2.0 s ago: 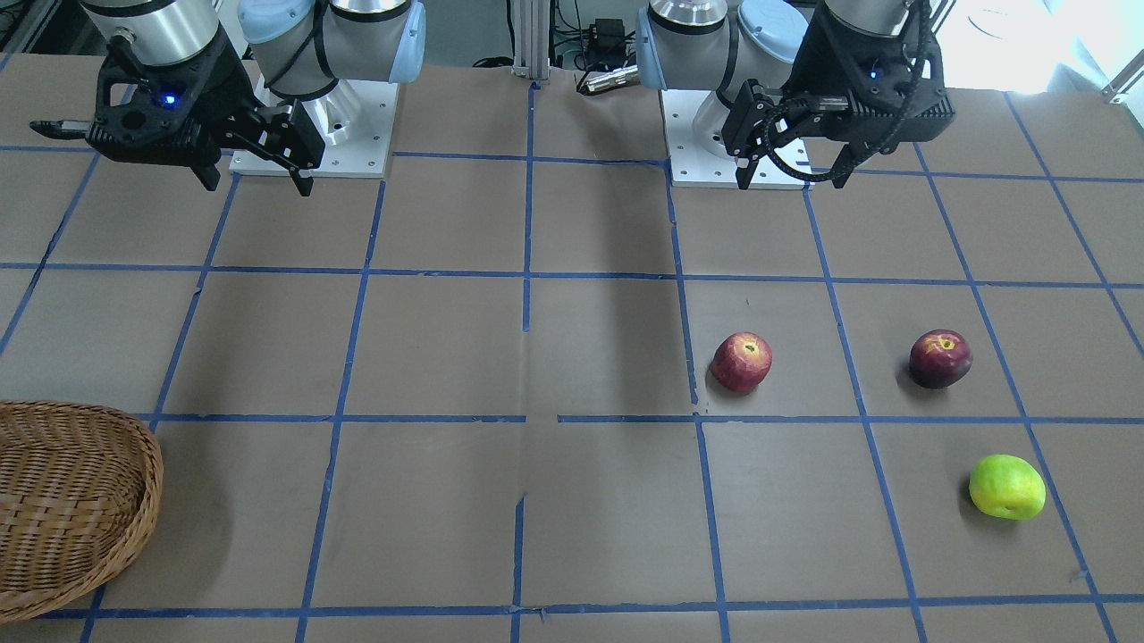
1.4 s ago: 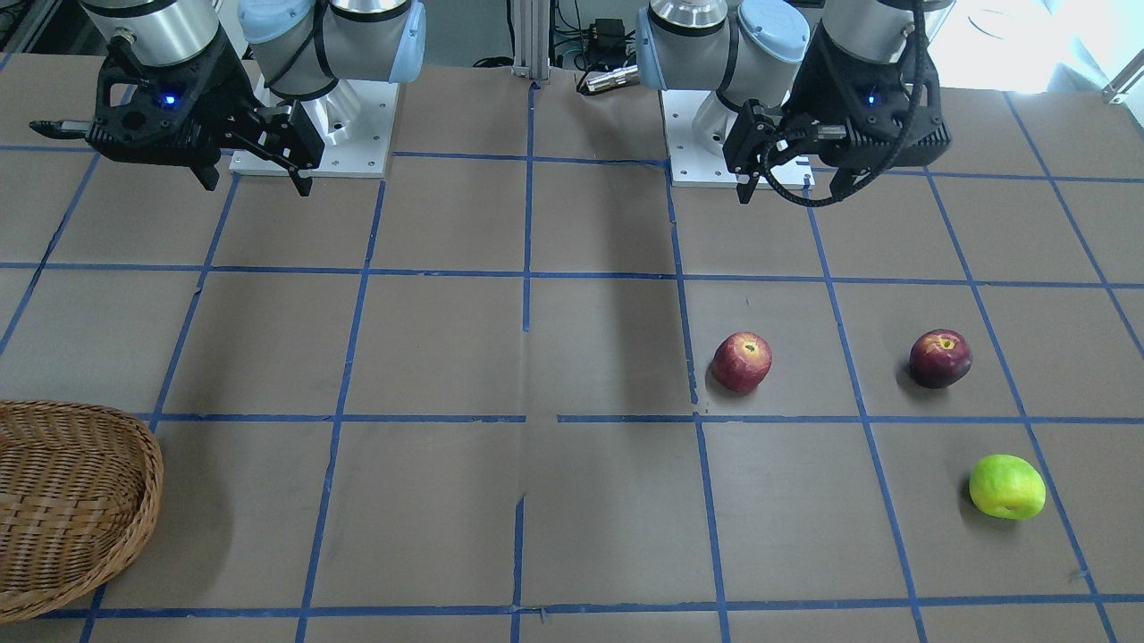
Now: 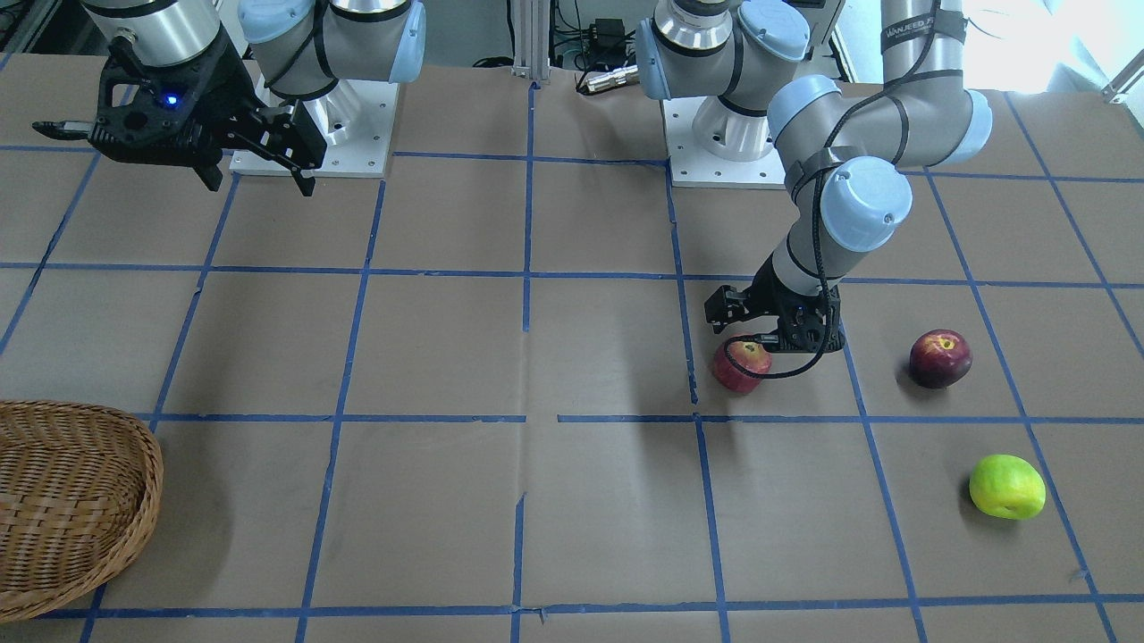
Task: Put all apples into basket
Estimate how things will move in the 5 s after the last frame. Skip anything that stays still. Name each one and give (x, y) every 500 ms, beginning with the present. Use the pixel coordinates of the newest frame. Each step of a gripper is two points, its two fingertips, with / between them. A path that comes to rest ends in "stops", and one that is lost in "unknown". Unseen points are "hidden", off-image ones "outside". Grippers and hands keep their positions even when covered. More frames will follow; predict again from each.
red apple: (742, 361) (728, 369) (715, 376) (674, 388) (601, 402) (529, 417) stops
robot's left gripper: (776, 328)/(717, 328) (769, 347)/(711, 346) (761, 358)/(716, 358) (660, 380)/(612, 382) (544, 392)/(495, 393) (584, 404)/(517, 405) (805, 406)/(735, 410) (987, 368)/(920, 369) (1005, 344)/(948, 344) (990, 358)/(936, 359) (960, 366)/(909, 368)
robot's right gripper: (308, 191)/(223, 186) (308, 191)/(223, 186) (308, 191)/(223, 186) (309, 191)/(224, 186) (309, 192)/(224, 187) (311, 204)/(227, 198) (322, 258)/(240, 251) (438, 331)/(361, 324) (530, 381)/(461, 373) (551, 405)/(486, 397) (555, 420)/(491, 413)

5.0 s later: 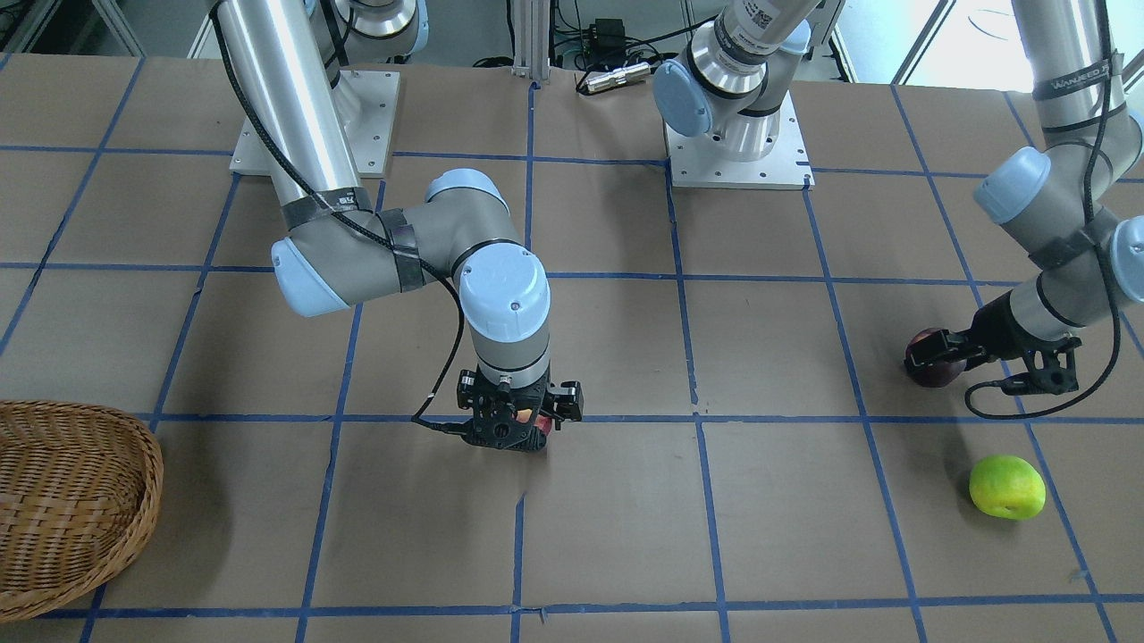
red apple: (526, 418) (509, 422) (435, 426) (238, 431) (41, 435) hidden hidden hidden hidden hidden hidden
dark purple-red apple: (937, 357) (942, 354) (898, 361) (748, 388) (598, 416) (552, 423) (534, 424) (520, 425) stops
robot's left gripper: (958, 366)/(907, 368) (965, 360)/(918, 361) (939, 367)/(888, 364) (760, 401)/(705, 400) (612, 418)/(555, 419) (556, 425)/(500, 426) (596, 447)/(522, 451) (829, 456)/(749, 455) (997, 446)/(924, 430) (1059, 460)/(992, 443) (1046, 489)/(983, 471)
robot's right gripper: (554, 421)/(491, 414) (546, 427)/(494, 421) (473, 433)/(416, 422) (218, 419)/(150, 406) (10, 436)/outside outside outside outside (114, 421)/(25, 421) (389, 390)/(311, 387) (510, 399)/(440, 392)

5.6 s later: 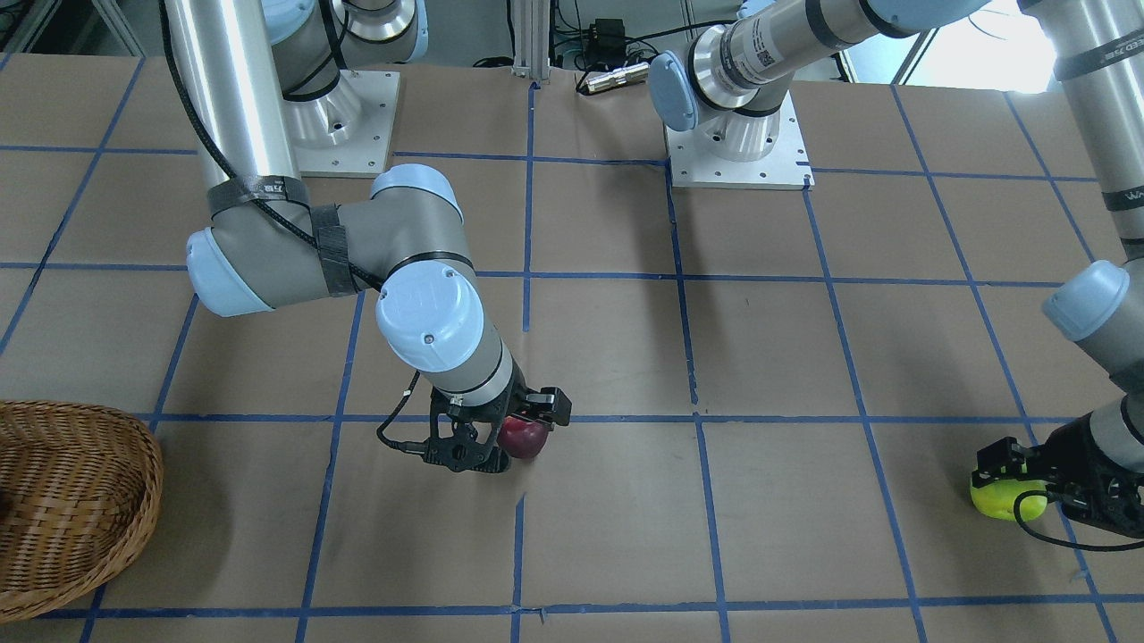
dark purple-red apple: (520, 427) (512, 430) (505, 434) (426, 444) (269, 461) (112, 479) (17, 490) stops
green apple: (1006, 488) (918, 472) (829, 456) (744, 444) (661, 436) (578, 428) (528, 423) stops
robot's left gripper: (1032, 498)/(974, 481) (971, 464)/(917, 453) (848, 446)/(794, 444) (745, 457)/(688, 460) (602, 432)/(542, 434) (566, 415)/(507, 418) (567, 414)/(500, 417) (665, 397)/(589, 400) (842, 285)/(760, 280) (871, 231)/(786, 229) (840, 221)/(754, 221)
robot's right gripper: (549, 421)/(483, 412) (548, 425)/(484, 415) (545, 426)/(490, 418) (466, 436)/(409, 422) (198, 448)/(131, 433) (48, 470)/outside (37, 494)/outside (45, 491)/outside (46, 471)/outside (160, 422)/(73, 421) (408, 413)/(331, 407)

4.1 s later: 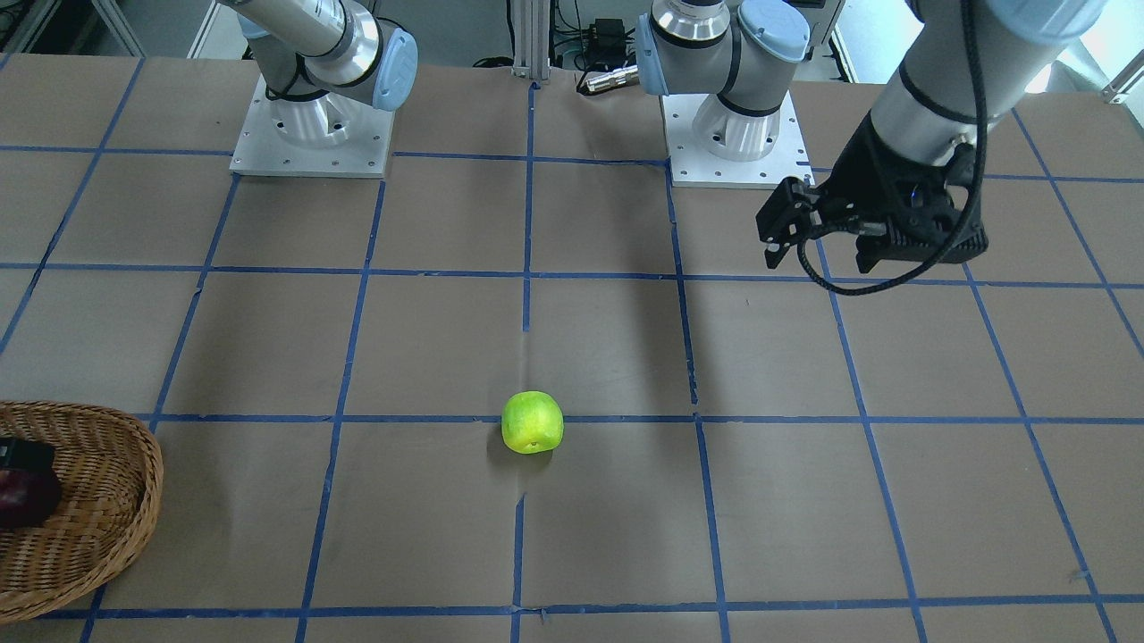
green apple: (531, 422) (531, 422) (531, 422) (532, 422) (534, 422) (516, 429) (479, 444) (320, 452) (95, 455) (86, 467) (77, 480)
robot's left gripper: (852, 270)/(769, 265) (868, 230)/(783, 229) (839, 221)/(753, 221) (843, 211)/(757, 211) (844, 202)/(757, 201) (842, 204)/(755, 204) (842, 206)/(755, 205) (842, 207)/(755, 206) (844, 211)/(757, 210) (851, 206)/(765, 205) (849, 205)/(764, 204)
robot's right gripper: (47, 463)/outside (196, 420)/(111, 418) (428, 415)/(351, 408) (531, 419)/(462, 414) (565, 406)/(498, 405) (572, 423)/(508, 423) (553, 445)/(494, 443) (353, 470)/(287, 455) (125, 475)/(56, 457) (111, 477)/(45, 462) (106, 494)/(38, 482)

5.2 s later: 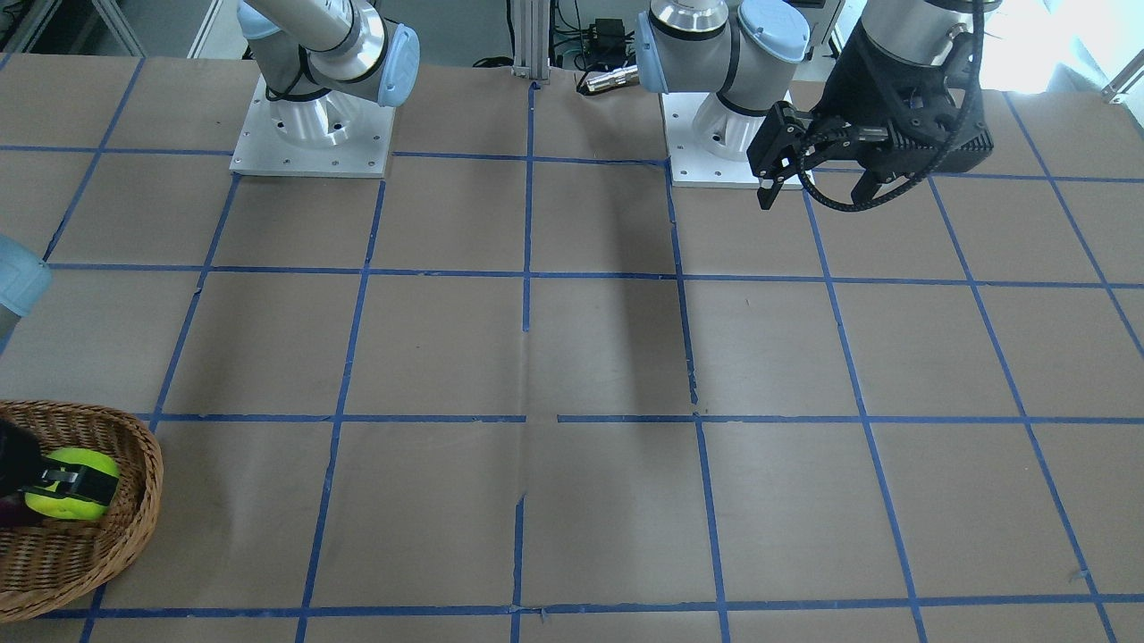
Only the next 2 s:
green apple: (73, 484) (90, 480) (101, 476) stops
robot's right gripper: (104, 496)/(31, 483) (98, 455)/(18, 442) (118, 275)/(30, 260) (227, 233)/(144, 217) (292, 231)/(207, 218)

